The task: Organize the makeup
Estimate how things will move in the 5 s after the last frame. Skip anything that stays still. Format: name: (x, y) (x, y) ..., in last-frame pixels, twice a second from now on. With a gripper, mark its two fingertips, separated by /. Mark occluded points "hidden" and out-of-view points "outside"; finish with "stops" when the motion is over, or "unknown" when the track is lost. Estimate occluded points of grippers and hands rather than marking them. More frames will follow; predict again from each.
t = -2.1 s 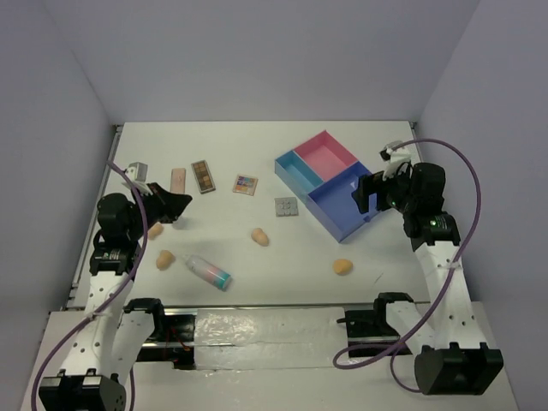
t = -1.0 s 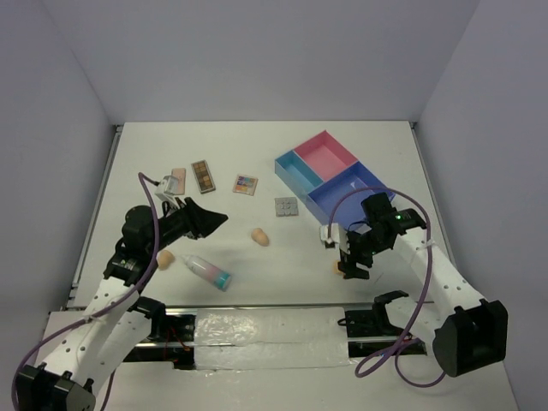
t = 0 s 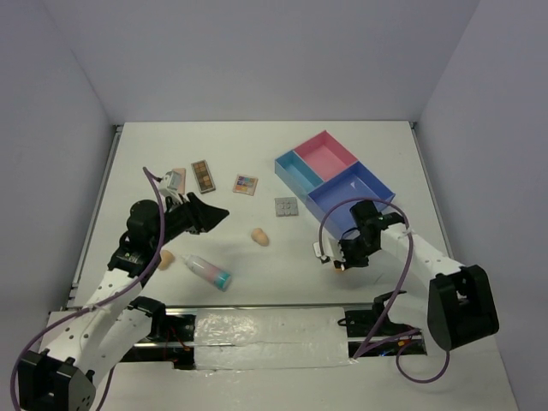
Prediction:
orange makeup sponge: (342, 265) (325, 210) (326, 174) (331, 158) (329, 153) stops
beige gourd-shaped sponge: (259, 236) (259, 236) (259, 236) (259, 236) (259, 236) (260, 236) (262, 234) (264, 234) (272, 232) (277, 223) (276, 222)
robot's left gripper: (219, 211)/(228, 211) (231, 212)/(235, 212) (237, 217)/(245, 218) (238, 221)/(242, 221) (251, 231)/(268, 229) (247, 240)/(263, 237) (258, 232)/(263, 231) (263, 231)/(265, 230) (269, 232)/(270, 232) (274, 221)/(275, 222) (275, 222)/(276, 222)
robot's right gripper: (343, 268)/(342, 264) (324, 214)/(324, 212) (325, 163)/(326, 162) (323, 163)/(338, 158) (317, 169)/(330, 155) (318, 204)/(326, 188) (318, 212)/(325, 196) (312, 233)/(318, 215) (294, 242)/(297, 227) (276, 242)/(279, 231) (273, 235)/(276, 226)

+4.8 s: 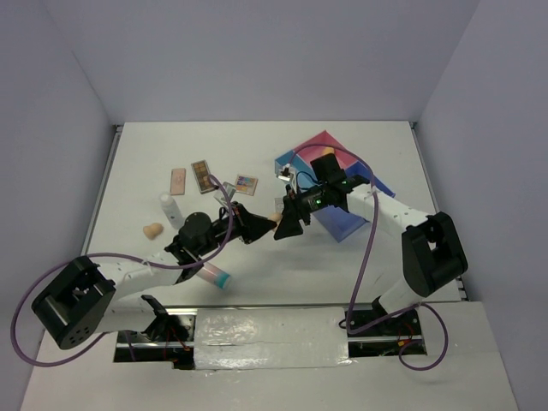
beige gourd-shaped sponge: (277, 223) (276, 220) (277, 217) (299, 190) (327, 161) (324, 169) (322, 172) hidden hidden hidden (322, 172)
beige teardrop sponge: hidden hidden hidden hidden hidden (164, 259) (164, 259) (164, 259) (164, 259) (169, 250) (190, 231)
robot's left gripper: (274, 221)/(276, 222) (274, 220)/(275, 221) (267, 222)/(278, 225) (239, 206)/(259, 207) (197, 223)/(219, 216) (187, 231)/(192, 227) (177, 244)/(186, 235) (163, 264)/(171, 253) (157, 257)/(166, 246) (164, 252)/(165, 251) (190, 220)/(191, 219)
robot's right gripper: (274, 237)/(276, 226) (274, 233)/(274, 230) (275, 231)/(276, 230) (299, 202)/(300, 201) (331, 159)/(333, 158) (323, 162)/(339, 154) (317, 171)/(333, 157) (312, 184)/(322, 169) (312, 189)/(322, 174) (307, 200)/(316, 184) (289, 229)/(291, 206)

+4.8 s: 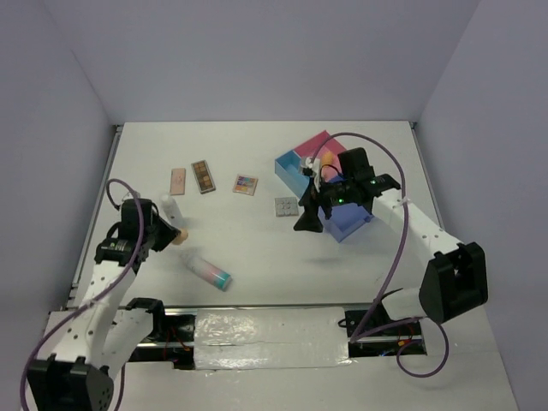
beige teardrop sponge: (179, 236) (215, 219) (241, 208) (245, 207) (252, 209) (286, 191) (331, 164) (334, 167) stops
robot's left gripper: (177, 232)/(178, 231) (218, 208)/(218, 208) (240, 205)/(240, 205) (242, 202)/(242, 202) (237, 198)/(249, 192) (213, 187)/(218, 186) (168, 203)/(180, 197) (156, 216)/(163, 209) (152, 228)/(155, 225) (144, 241)/(153, 229) (147, 234)/(150, 230)
robot's right gripper: (294, 226)/(299, 204) (274, 239)/(273, 217) (243, 218)/(249, 191) (243, 209)/(245, 202) (247, 211)/(248, 207) (292, 182)/(294, 180) (326, 168)/(331, 166) (321, 169)/(340, 161) (311, 172)/(326, 158) (311, 186)/(323, 171) (310, 192)/(323, 179)

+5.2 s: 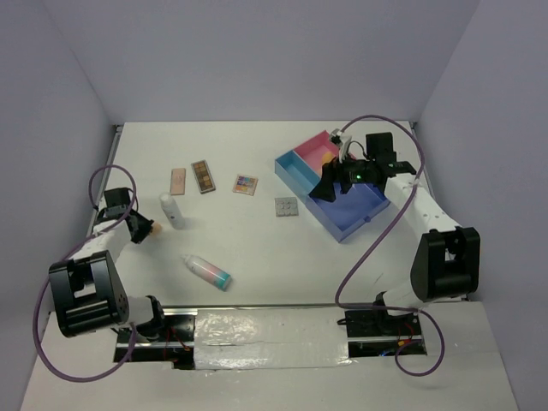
beige gourd-shaped sponge: (152, 229) (149, 215) (180, 199) (242, 208) (254, 206) (255, 205) (261, 202) (290, 183) (329, 154) (317, 159) (315, 154)
robot's left gripper: (148, 231)/(148, 231) (144, 223)/(144, 223) (171, 202)/(171, 202) (239, 211)/(239, 211) (248, 207)/(248, 207) (251, 207)/(251, 207) (241, 205)/(255, 208) (226, 203)/(246, 206) (225, 209)/(245, 209) (223, 214)/(241, 212) (215, 192)/(227, 191)
robot's right gripper: (309, 194)/(322, 181) (291, 216)/(293, 208) (276, 217)/(277, 210) (266, 213)/(269, 213) (261, 214)/(267, 215) (255, 211)/(259, 211) (257, 212)/(258, 212) (291, 187)/(292, 187) (328, 158)/(333, 156) (323, 163)/(342, 155) (306, 172)/(318, 153)

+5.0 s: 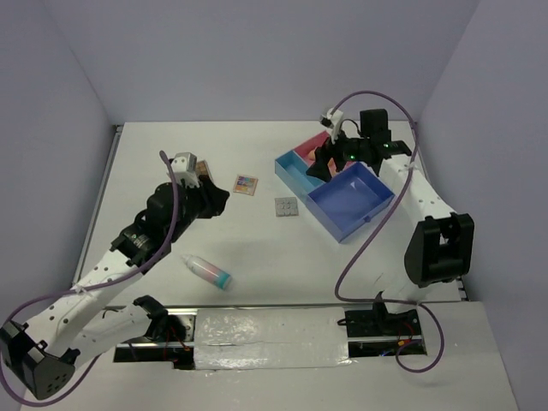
small white bottle: hidden hidden hidden hidden hidden hidden hidden (197, 205) (232, 200) (244, 200) (246, 200)
robot's left gripper: (215, 192)/(227, 191) (172, 210)/(194, 203) (166, 224)/(189, 216) (156, 228)/(177, 218) (158, 217)/(178, 208) (160, 212)/(176, 205) (163, 210)/(176, 205) (186, 200)/(199, 196) (221, 195)/(230, 190) (236, 197)/(243, 190) (240, 196)/(247, 190)
robot's right gripper: (306, 172)/(318, 153) (284, 188)/(286, 172) (281, 203)/(284, 183) (281, 207)/(285, 188) (281, 206)/(285, 187) (281, 206)/(285, 187) (281, 207)/(285, 189) (280, 213)/(284, 194) (267, 205)/(280, 184) (250, 209)/(264, 186) (247, 212)/(257, 191)

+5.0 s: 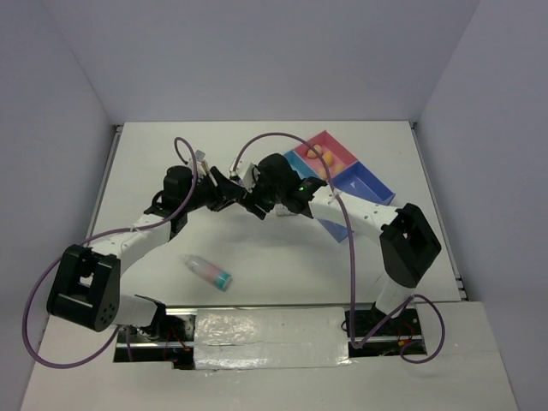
small white bottle: (246, 199) (246, 199) (247, 202) (283, 161) (295, 167) (299, 173) stops
robot's left gripper: (240, 197)/(247, 190) (241, 196)/(247, 190) (228, 184)/(242, 172) (201, 179)/(204, 177) (182, 225)/(201, 211) (180, 244)/(196, 227) (181, 251)/(196, 235) (183, 254)/(197, 237) stops
robot's right gripper: (248, 210)/(256, 191) (248, 208)/(254, 195) (260, 218)/(265, 205) (295, 179)/(305, 169) (298, 180)/(308, 172) (296, 183)/(313, 169) (294, 172)/(308, 158) (292, 177)/(302, 169) (290, 180)/(302, 172) (294, 178)/(302, 172) (297, 176)/(304, 170)

